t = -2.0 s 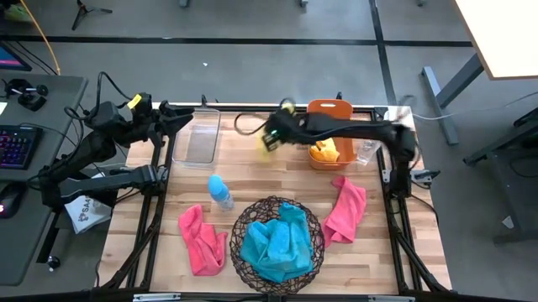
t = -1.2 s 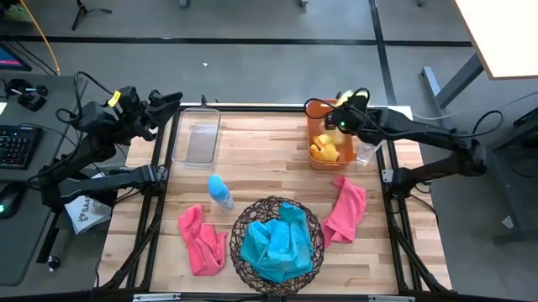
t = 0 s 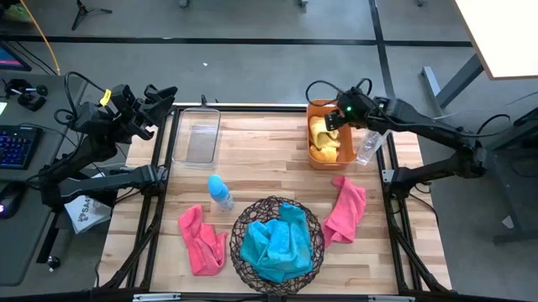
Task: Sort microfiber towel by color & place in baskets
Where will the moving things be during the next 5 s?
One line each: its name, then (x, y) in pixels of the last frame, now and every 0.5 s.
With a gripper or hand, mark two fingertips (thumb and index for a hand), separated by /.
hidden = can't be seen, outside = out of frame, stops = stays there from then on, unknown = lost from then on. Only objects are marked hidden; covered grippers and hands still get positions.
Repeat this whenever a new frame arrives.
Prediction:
pink microfiber towel: (345, 211) (345, 211) (345, 211) (327, 177) (310, 144) (261, 127) (214, 119) (205, 133) (200, 135) (197, 135) (194, 134)
robot's left gripper: (178, 88)/(176, 96) (186, 90)/(184, 97) (191, 90)/(191, 98) (192, 90)/(191, 98) (165, 74)/(163, 84) (175, 79)/(175, 89) (174, 78)/(174, 89) (177, 81)/(177, 91) (177, 81)/(177, 92) (178, 83)/(179, 93) (173, 80)/(171, 88)
robot's right gripper: (331, 115)/(345, 111) (323, 179)/(336, 173) (352, 204)/(368, 201) (348, 205)/(360, 204) (317, 153)/(317, 153) (263, 102)/(263, 102) (209, 109)/(209, 109) (199, 126)/(200, 125) (203, 127)/(212, 115) (207, 112)/(216, 99) (188, 126)/(192, 122)

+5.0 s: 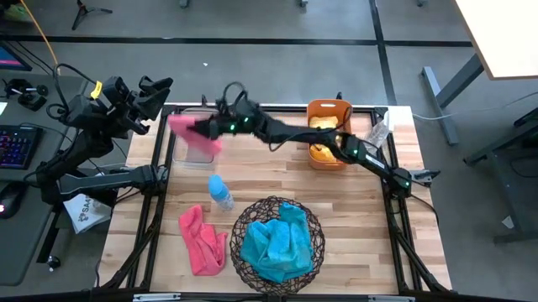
pink microfiber towel: (194, 134) (192, 145) (191, 152) (192, 151) (194, 148) (196, 146) stops
robot's left gripper: (173, 80)/(171, 88) (174, 80)/(171, 87) (183, 87)/(180, 95) (190, 143)/(197, 146) (182, 159)/(189, 162) (193, 133)/(193, 133) (186, 118)/(186, 118) (185, 181)/(185, 181) (185, 228)/(185, 228) (192, 239)/(192, 240) (192, 244)/(190, 255)
robot's right gripper: (188, 126)/(192, 122) (198, 144)/(206, 138) (214, 144)/(220, 129) (277, 94)/(287, 78) (304, 83)/(317, 67) (303, 86)/(317, 71) (300, 93)/(313, 77) (306, 97)/(319, 80) stops

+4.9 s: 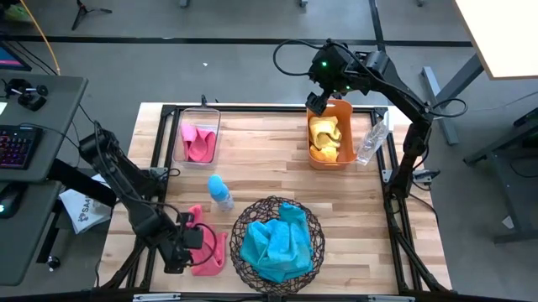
pink microfiber towel: (203, 242) (203, 242) (203, 243) (203, 243) (201, 207) (201, 172) (211, 140) (222, 109) (203, 122) (198, 133) (197, 135)
robot's left gripper: (193, 244)/(191, 253) (196, 243)/(188, 257) (202, 240)/(196, 253) (200, 248)/(198, 253) (186, 244)/(186, 244) (188, 149)/(188, 150) (168, 109)/(168, 109) (217, 107)/(217, 107) (198, 113)/(198, 113) (195, 126)/(195, 126) (196, 128)/(198, 131)
robot's right gripper: (308, 99)/(321, 82) (308, 98)/(320, 82) (306, 98)/(319, 82) (306, 98)/(319, 82) (304, 95)/(316, 78) (303, 94)/(315, 77) (301, 94)/(314, 78) (297, 99)/(309, 83) (306, 100)/(318, 84) (307, 101)/(320, 85) (307, 106)/(320, 90)

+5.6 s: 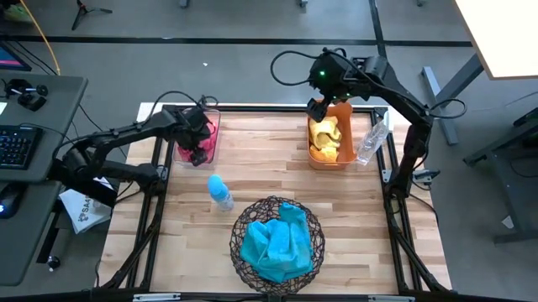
robot's left gripper: (197, 145)/(202, 155) (203, 119)/(208, 130) (214, 134)/(214, 136) (209, 143)/(209, 143) (208, 148)/(208, 148) (213, 155)/(213, 155) (215, 160)/(215, 160) stops
robot's right gripper: (310, 106)/(322, 89) (310, 105)/(323, 89) (305, 119)/(314, 101) (312, 125)/(319, 107) (334, 110)/(345, 94) (334, 111)/(345, 95) (349, 137)/(361, 121) (327, 163)/(331, 154) (321, 169)/(320, 159) (335, 182)/(335, 181) (338, 175)/(338, 175)

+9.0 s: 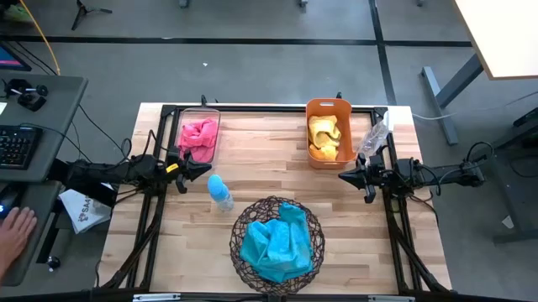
human hand: (1, 222)/(16, 208) (1, 214)/(13, 198) (0, 205)/(11, 189) (0, 200)/(9, 183) stops

